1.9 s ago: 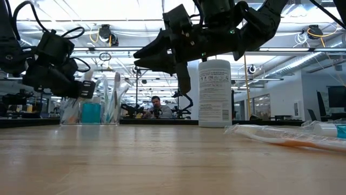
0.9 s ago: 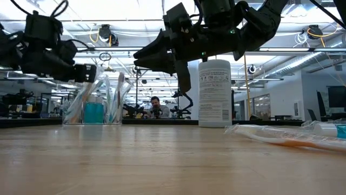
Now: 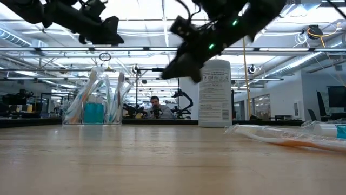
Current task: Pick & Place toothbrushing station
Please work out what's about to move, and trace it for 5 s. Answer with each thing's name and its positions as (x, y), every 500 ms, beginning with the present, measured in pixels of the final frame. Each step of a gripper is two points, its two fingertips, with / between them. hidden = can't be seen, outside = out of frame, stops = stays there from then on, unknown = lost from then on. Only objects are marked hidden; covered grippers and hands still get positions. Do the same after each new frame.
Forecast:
wrapped orange toothbrush: (281, 131) (281, 131) (281, 131) (277, 130) (265, 130) (260, 130) (221, 102) (164, 89) (136, 97) (130, 90) (129, 86)
robot's left gripper: (118, 42)/(124, 41) (123, 49)/(127, 47) (126, 38)/(130, 35) (126, 36)/(130, 32) (126, 38)/(130, 35) (125, 41)/(130, 39) (130, 42)/(133, 37) (138, 46)/(139, 37) (143, 74)/(143, 63) (148, 65)/(149, 54) (149, 66)/(150, 55)
robot's right gripper: (163, 76)/(164, 74) (234, 82)/(234, 84) (285, 112)/(282, 113) (285, 129)/(282, 129) (259, 105)/(256, 105) (276, 130)/(267, 128) (221, 97)/(221, 97) (175, 67)/(175, 67) (149, 71)/(149, 71) (146, 64)/(146, 64) (144, 58)/(144, 58)

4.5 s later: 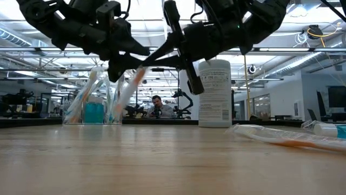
wrapped orange toothbrush: (130, 90) (129, 86) (127, 82) (125, 78) (121, 75) (117, 79) (116, 92) (113, 96) stops
robot's left gripper: (148, 65)/(149, 54) (149, 66)/(150, 55) (150, 61)/(150, 54) (151, 56)/(151, 56) (148, 57)/(149, 56) (126, 53)/(126, 53) (127, 66)/(127, 66) (121, 74)/(121, 74) (114, 79)/(118, 81) (115, 85)/(119, 88) (114, 72)/(118, 73)
robot's right gripper: (146, 64)/(146, 64) (144, 58)/(144, 58) (144, 55)/(144, 55) (146, 59)/(145, 58) (157, 68)/(156, 61) (160, 75)/(160, 68) (160, 75)/(160, 69) (160, 75)/(160, 69) (160, 74)/(160, 69) (159, 74)/(160, 70) (164, 80)/(166, 77)

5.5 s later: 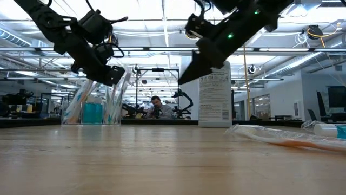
wrapped orange toothbrush: (292, 140) (292, 140) (292, 140) (292, 140) (292, 140) (292, 140) (289, 140) (280, 138) (253, 129) (185, 79) (165, 53)
robot's left gripper: (109, 84)/(112, 84) (113, 82)/(113, 82) (119, 75)/(125, 75) (120, 81)/(125, 81) (117, 88)/(117, 88) (115, 87)/(118, 87) (113, 61)/(119, 61) (115, 49)/(119, 48) (121, 40)/(124, 38) (127, 28)/(125, 23) (141, 44)/(140, 39)
robot's right gripper: (180, 80)/(182, 79) (220, 96)/(219, 99) (236, 103)/(236, 106) (236, 103)/(235, 106) (236, 103)/(235, 106) (257, 113)/(257, 116) (258, 107)/(261, 113) (252, 127)/(256, 134) (225, 123)/(225, 124) (161, 48)/(161, 48) (164, 36)/(164, 36)

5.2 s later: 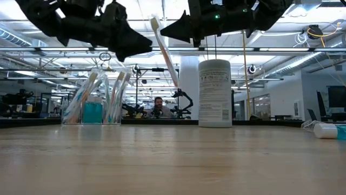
wrapped orange toothbrush: (165, 52) (164, 47) (163, 46) (161, 50) (147, 55) (115, 64) (83, 73) (71, 83) (74, 93) stops
robot's left gripper: (151, 48)/(151, 43) (158, 41)/(157, 35) (158, 33)/(157, 26) (158, 32)/(158, 31) (157, 44)/(157, 44) (118, 47)/(118, 47) (73, 52)/(73, 52) (77, 75)/(77, 75) (76, 89)/(79, 89) (77, 80)/(84, 82) (78, 87)/(84, 87)
robot's right gripper: (163, 33)/(163, 33) (162, 28)/(162, 28) (160, 29)/(160, 29) (160, 29)/(160, 29) (160, 32)/(162, 35) (164, 42)/(168, 46) (164, 44)/(168, 47) (164, 42)/(168, 45) (163, 39)/(167, 43) (161, 41)/(163, 46) (168, 58)/(169, 62)

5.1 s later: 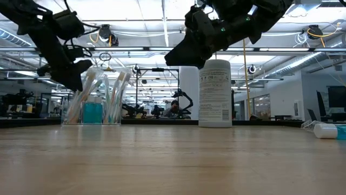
wrapped green toothbrush: (336, 127) (336, 127) (336, 127) (336, 127) (336, 127) (310, 116) (268, 90) (185, 32) (168, 42) (168, 42) (167, 39)
robot's left gripper: (77, 90)/(82, 90) (68, 87)/(73, 87) (77, 77)/(82, 76) (93, 66)/(96, 64) (97, 62)/(100, 60) (100, 59)/(103, 56) (103, 55)/(106, 52) (133, 33)/(131, 29) (157, 43)/(156, 39) (161, 35)/(159, 29) (169, 37)/(168, 28)
robot's right gripper: (168, 57)/(169, 62) (166, 54)/(168, 59) (186, 71)/(186, 76) (310, 87)/(309, 90) outside outside (244, 75)/(244, 76) (183, 18)/(183, 18) (170, 29)/(170, 29) (170, 29)/(170, 29) (170, 26)/(170, 26)

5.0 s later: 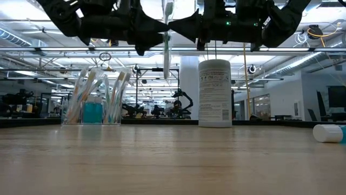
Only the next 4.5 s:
wrapped green toothbrush: (167, 39) (166, 43) (154, 48) (139, 58) (127, 72) (115, 86) (108, 93) stops
robot's left gripper: (169, 37)/(168, 28) (172, 39)/(172, 37) (167, 47)/(167, 46) (134, 50)/(135, 50) (115, 71)/(116, 71) (115, 86)/(116, 86) (112, 95)/(113, 95) (111, 93)/(115, 93) (113, 68)/(118, 68) (120, 49)/(123, 45)
robot's right gripper: (170, 26)/(170, 26) (170, 29)/(170, 29) (172, 39)/(173, 41) (176, 57)/(179, 60) (176, 55)/(179, 58) (176, 53)/(179, 55) (175, 51)/(178, 53) (176, 52)/(178, 55) (173, 42)/(173, 47) (271, 83)/(262, 89)

